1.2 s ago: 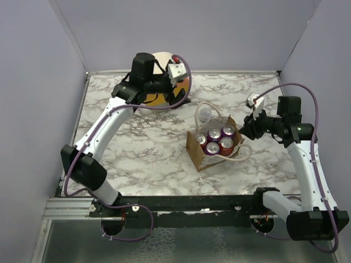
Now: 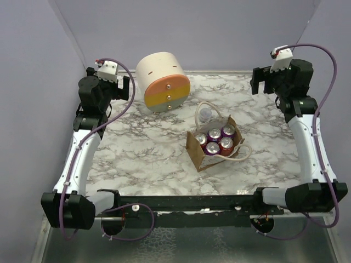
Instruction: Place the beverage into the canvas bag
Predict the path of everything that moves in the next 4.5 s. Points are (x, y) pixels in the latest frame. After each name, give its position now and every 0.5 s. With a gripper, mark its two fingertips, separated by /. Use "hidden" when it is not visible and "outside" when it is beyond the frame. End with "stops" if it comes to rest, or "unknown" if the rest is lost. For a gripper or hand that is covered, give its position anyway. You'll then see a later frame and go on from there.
robot's left gripper: (104, 77)/(127, 82) (100, 77)/(124, 82) (100, 83)/(124, 88) (100, 85)/(124, 91) stops
robot's right gripper: (251, 81)/(274, 76) (261, 88)/(288, 82) (261, 98)/(288, 90) (259, 101)/(285, 93) (258, 102)/(284, 94) stops

